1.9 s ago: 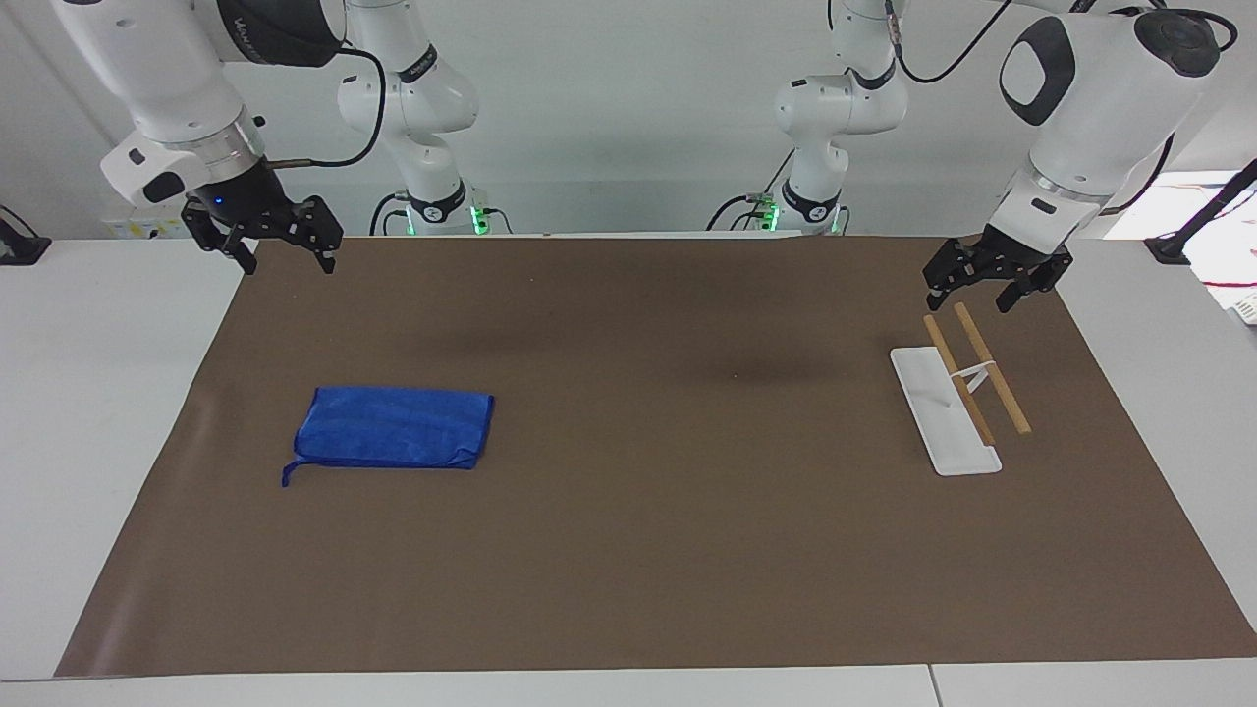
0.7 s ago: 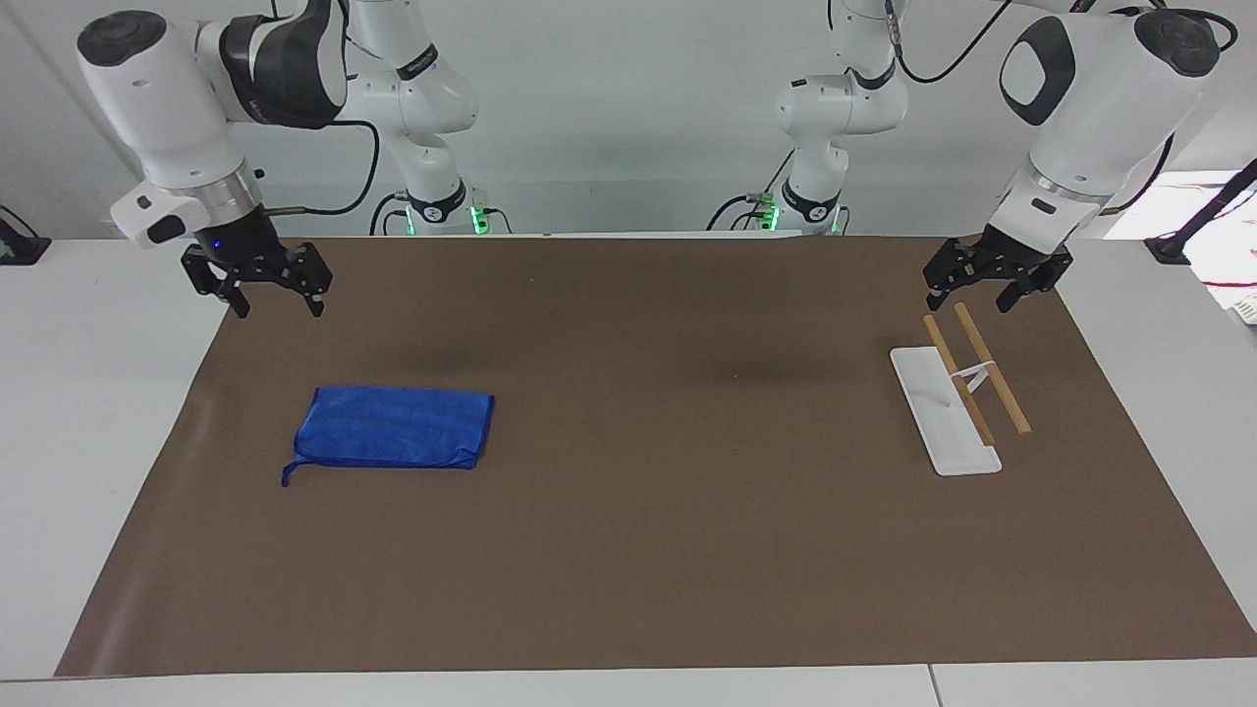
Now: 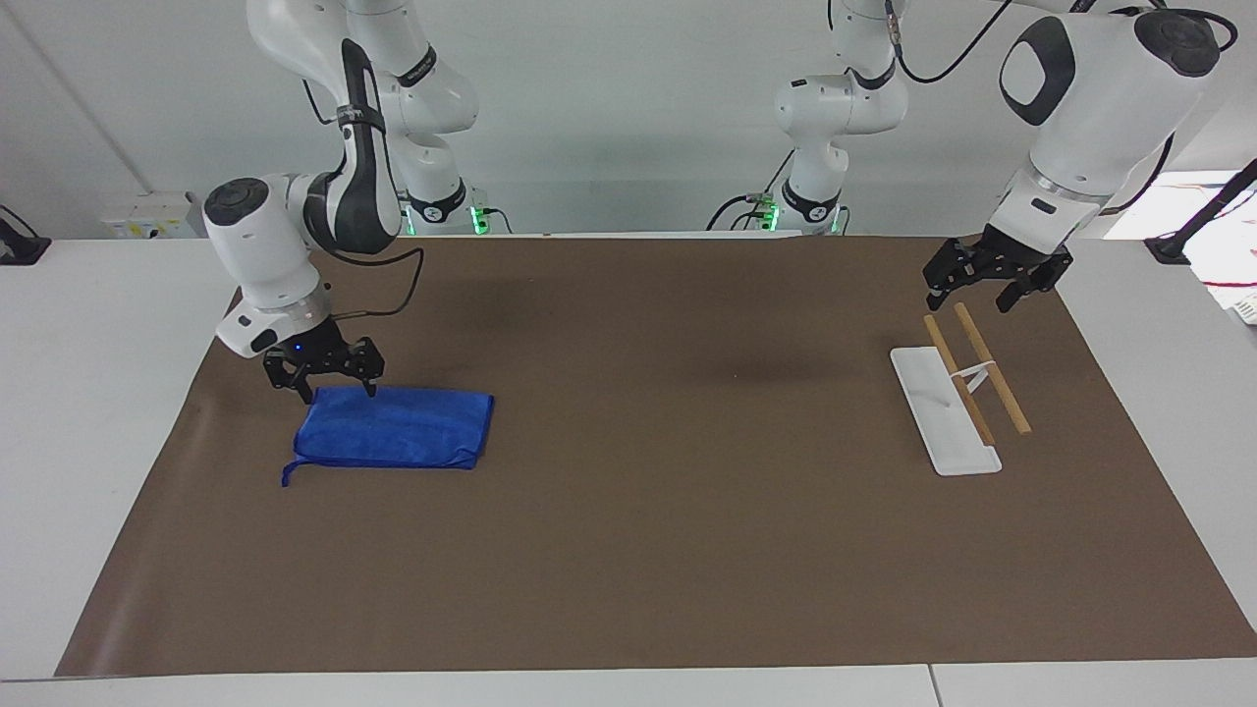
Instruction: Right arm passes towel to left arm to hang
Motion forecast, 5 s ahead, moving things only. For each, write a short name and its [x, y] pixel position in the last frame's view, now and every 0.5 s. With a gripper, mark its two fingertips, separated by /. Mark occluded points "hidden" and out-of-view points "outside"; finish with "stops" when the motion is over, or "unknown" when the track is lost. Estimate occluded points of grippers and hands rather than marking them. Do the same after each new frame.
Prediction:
blue towel: [393, 428] [393, 428] [393, 428] [391, 428] [402, 425] [439, 407] [536, 405] [659, 387] [735, 359] [756, 344] [760, 340]
robot's left gripper: [935, 305]/[1000, 306] [935, 305]/[1000, 306] [935, 305]/[1000, 306] [935, 305]/[1000, 306] [935, 305]/[1000, 306] [935, 305]/[1000, 306] [934, 304]/[998, 305] [901, 306]/[961, 300] [855, 316]/[894, 296] [830, 342]/[841, 310] [819, 363]/[812, 324]
robot's right gripper: [312, 401]/[370, 395] [325, 421]/[381, 413] [338, 429]/[378, 421] [358, 426]/[359, 425] [348, 403]/[350, 403] [403, 365]/[405, 364] [528, 372]/[530, 372] [652, 351]/[653, 351] [737, 326]/[737, 327] [765, 305]/[766, 306] [765, 306]/[765, 306]

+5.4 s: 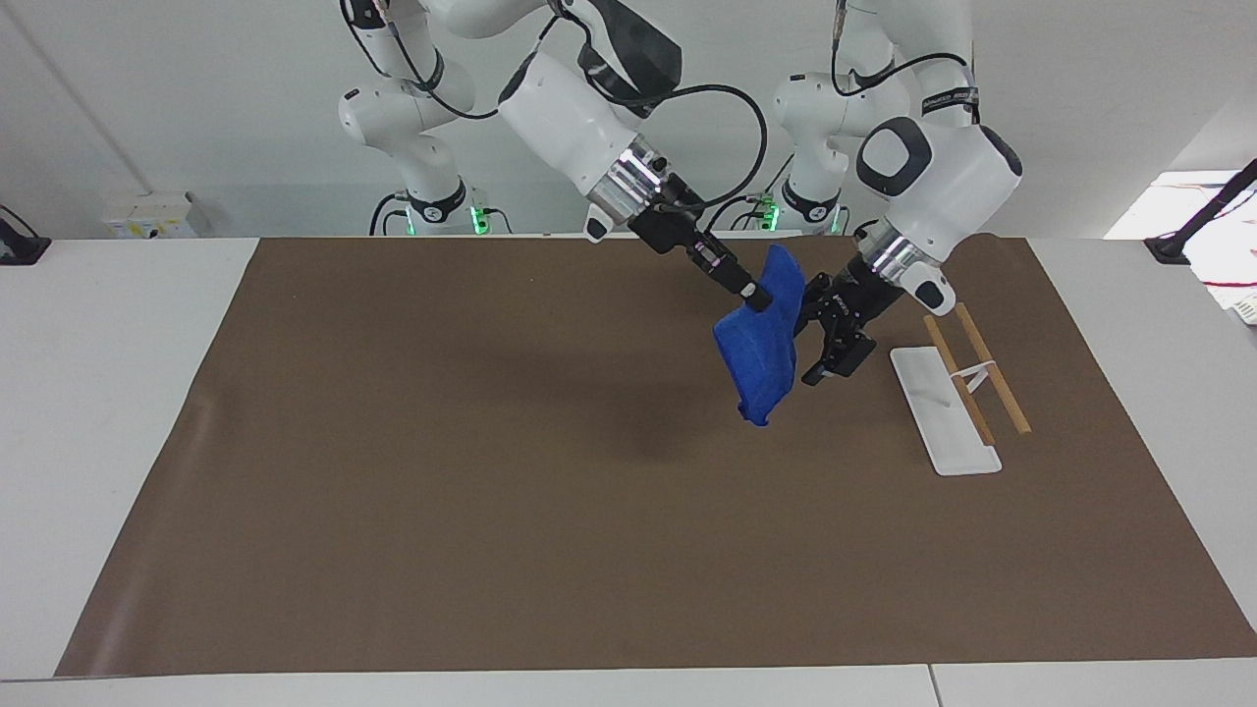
blue towel: [760, 340] [760, 340] [760, 344] [761, 348] [772, 357] [813, 407] [809, 406] [846, 394] [875, 372] [923, 360] [969, 355]
robot's left gripper: [808, 382]/[787, 340] [801, 394]/[768, 354] [792, 406]/[774, 387] [785, 396]/[784, 395] [803, 394]/[803, 393] [824, 397]/[824, 397] [842, 395]/[842, 395] [884, 374]/[884, 374] [910, 363]/[911, 363] [973, 349]/[974, 348] [1040, 333]/[1039, 332]
robot's right gripper: [765, 306]/[765, 306] [764, 306]/[765, 307] [761, 309]/[762, 310] [760, 310]/[761, 311] [740, 323]/[744, 327] [604, 388]/[638, 393] [415, 412]/[471, 415] [343, 363]/[411, 367] [278, 247]/[352, 252] [277, 253]/[349, 259] [263, 257]/[336, 258]

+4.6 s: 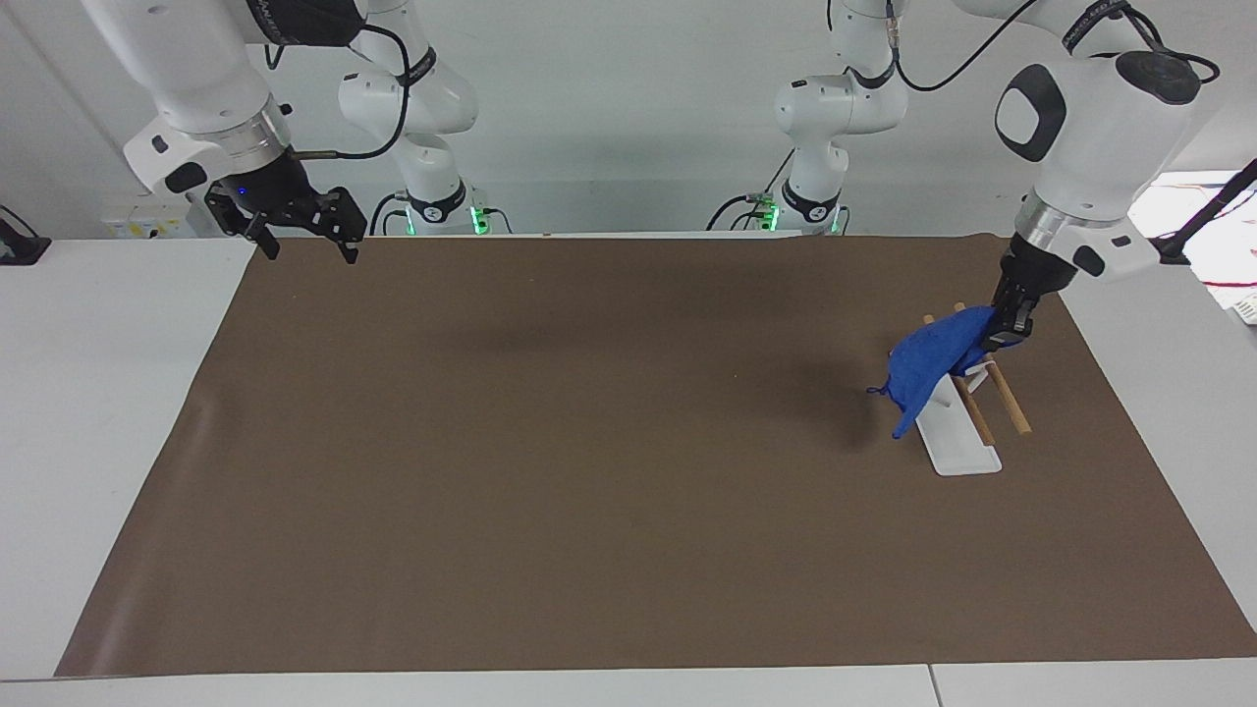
blue towel: [935, 361] [977, 354] [985, 361] [991, 373] [970, 382] stops
robot's left gripper: [990, 347]/[990, 346] [1045, 330]/[1044, 329] [1074, 342]/[1074, 341] [1090, 374]/[1089, 374] [1103, 393]/[1086, 366] [1093, 395]/[1090, 354] [979, 395]/[1013, 365] [963, 326]/[1016, 308] [968, 289]/[1028, 282] stops

